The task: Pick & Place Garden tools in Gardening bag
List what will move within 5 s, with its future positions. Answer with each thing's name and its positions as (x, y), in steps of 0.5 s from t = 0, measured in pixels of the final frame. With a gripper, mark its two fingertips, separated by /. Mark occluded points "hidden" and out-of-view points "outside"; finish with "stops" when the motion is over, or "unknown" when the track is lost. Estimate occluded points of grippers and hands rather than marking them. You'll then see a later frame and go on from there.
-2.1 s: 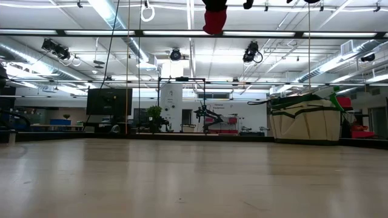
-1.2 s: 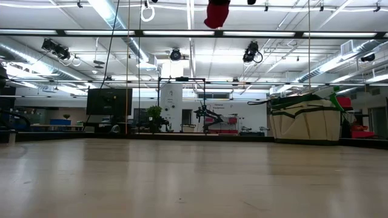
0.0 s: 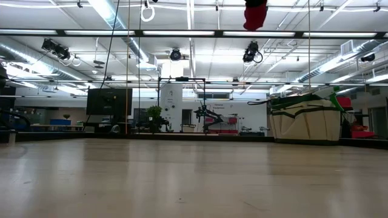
black and red gardening glove: (255, 5) (268, 10) (283, 12) (296, 14) (305, 20) (311, 29) (309, 37) (307, 41) (304, 40) (297, 39) (296, 44)
robot's right gripper: outside outside outside outside outside (312, 10)/(312, 10) (305, 24)/(305, 24) (307, 25)/(307, 25) (305, 20)/(305, 20) (297, 24)/(297, 24) (295, 29)/(295, 29)

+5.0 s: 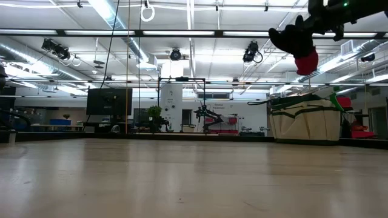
black and red gardening glove: (296, 44) (295, 59) (293, 65) (287, 68) (289, 71) (285, 83) (283, 91) stops
robot's right gripper: (295, 29)/(295, 29) (293, 40)/(293, 40) (292, 49)/(292, 49) (288, 53)/(288, 53) (289, 56)/(290, 56) (285, 55)/(293, 57) (284, 54)/(294, 58) (279, 53)/(288, 57) (278, 44)/(286, 47) (272, 37)/(278, 40) (267, 30)/(269, 32)

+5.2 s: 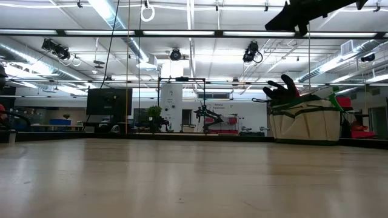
robot's right gripper: (265, 28)/(266, 29) (261, 12)/(261, 12) (259, 2)/(259, 2) outside (270, 17)/(270, 17) (286, 33)/(286, 33) (302, 36)/(302, 36) (306, 39)/(306, 39) (311, 51)/(311, 51) (311, 51)/(310, 52) (304, 53)/(303, 54)

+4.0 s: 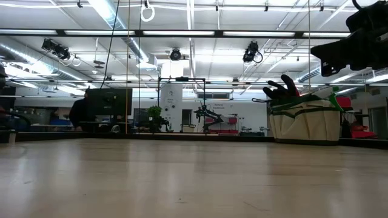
robot's right gripper: (311, 51)/(311, 51) (311, 51)/(310, 52) (304, 53)/(303, 54) (298, 62)/(298, 62) (298, 62)/(298, 62) (298, 62)/(298, 62) (298, 62)/(298, 62) (311, 49)/(310, 50) (320, 45)/(318, 46) stops

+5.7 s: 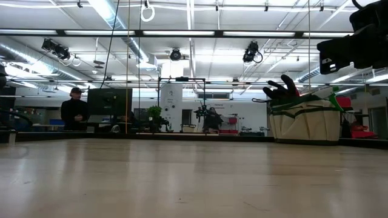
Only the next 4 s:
robot's left gripper: outside outside outside (95, 17)/(87, 9) (98, 35)/(91, 28) (99, 53)/(92, 47) (99, 54)/(92, 49) (99, 50)/(92, 44) (99, 49)/(92, 43)

